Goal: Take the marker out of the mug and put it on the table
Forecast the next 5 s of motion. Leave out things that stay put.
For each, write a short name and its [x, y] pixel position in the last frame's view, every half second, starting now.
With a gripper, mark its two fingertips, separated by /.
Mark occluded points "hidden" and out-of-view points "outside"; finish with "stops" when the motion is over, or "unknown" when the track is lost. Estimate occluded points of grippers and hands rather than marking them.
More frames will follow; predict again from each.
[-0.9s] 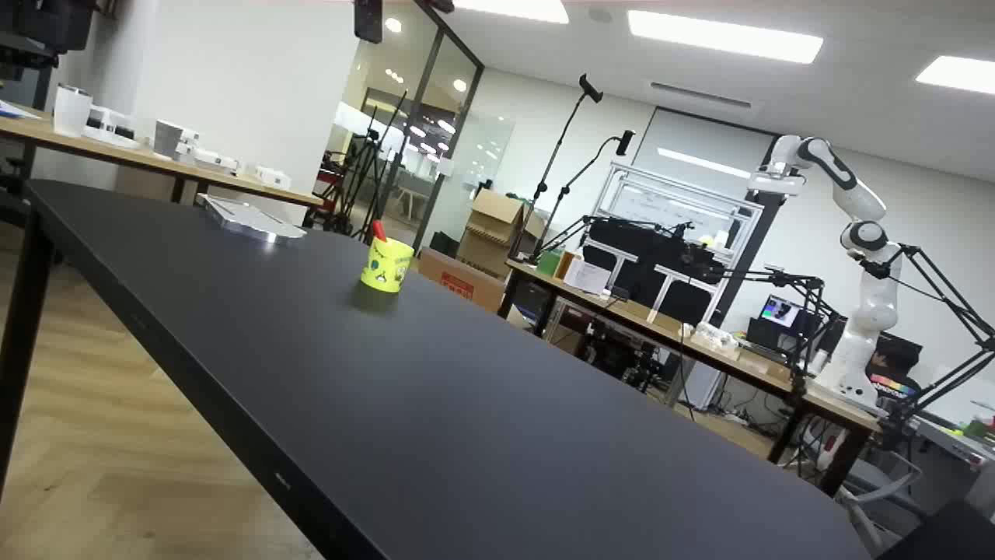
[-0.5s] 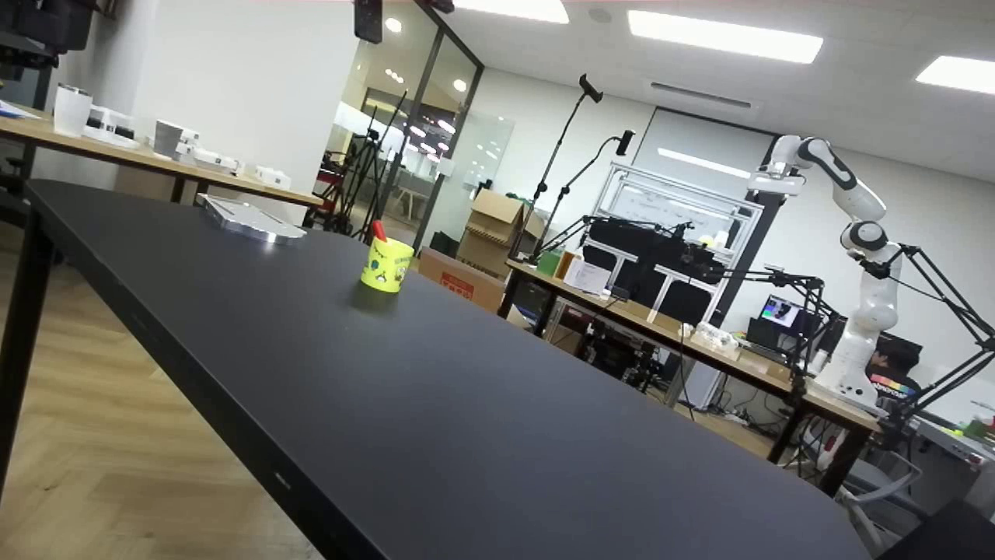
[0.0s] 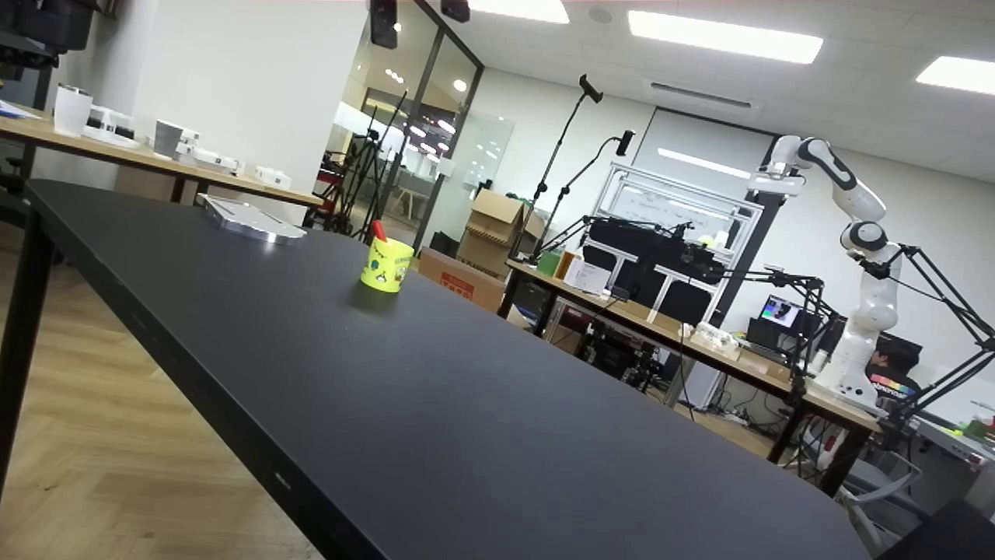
gripper: [457, 17]/[391, 43] [432, 97]/[378, 95] [375, 107]/[324, 96] [375, 116]/[324, 105] [403, 114]/[349, 112] [452, 111]/[402, 121] [434, 157]/[390, 163] [418, 190]/[377, 193] [408, 211]/[367, 210] [401, 229]/[363, 227] [395, 230]/[379, 229]

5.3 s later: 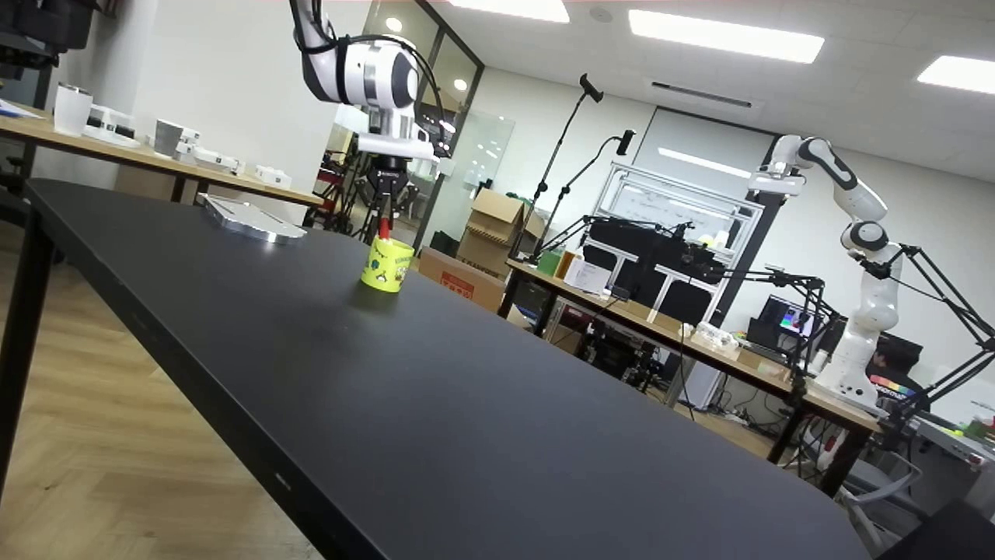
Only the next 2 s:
red and white marker: [387, 250] [412, 205] [452, 160] [435, 247] [417, 334]
gripper: [390, 227]/[381, 226] [421, 178]/[412, 177] [466, 136]/[456, 135] [473, 224]/[463, 220] [453, 348]/[445, 340]

